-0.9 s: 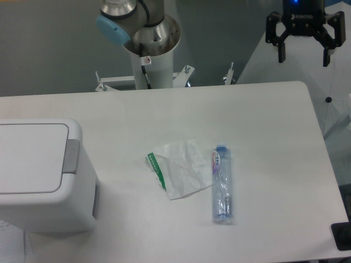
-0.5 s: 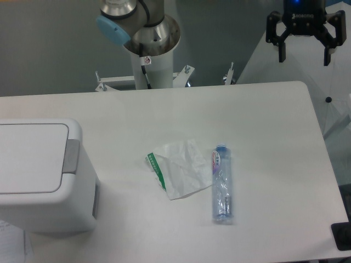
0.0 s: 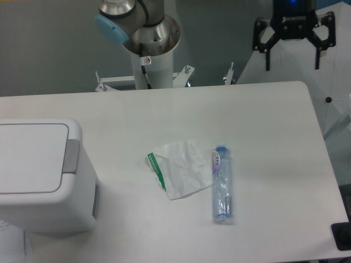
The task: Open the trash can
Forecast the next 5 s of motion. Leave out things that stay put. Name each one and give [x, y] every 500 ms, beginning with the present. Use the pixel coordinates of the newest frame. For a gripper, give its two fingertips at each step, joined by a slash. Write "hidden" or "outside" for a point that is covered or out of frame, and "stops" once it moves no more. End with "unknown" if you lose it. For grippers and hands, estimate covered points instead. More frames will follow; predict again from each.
gripper: [318, 66]/[272, 69] [274, 87]/[229, 90] [205, 131]/[161, 134] [159, 150]/[116, 153] [133, 154]/[91, 154] [127, 155]/[83, 154] [124, 156]/[81, 156] [121, 158]/[77, 157] [120, 159]/[77, 157] [119, 160]/[76, 159] [120, 161]/[77, 160]

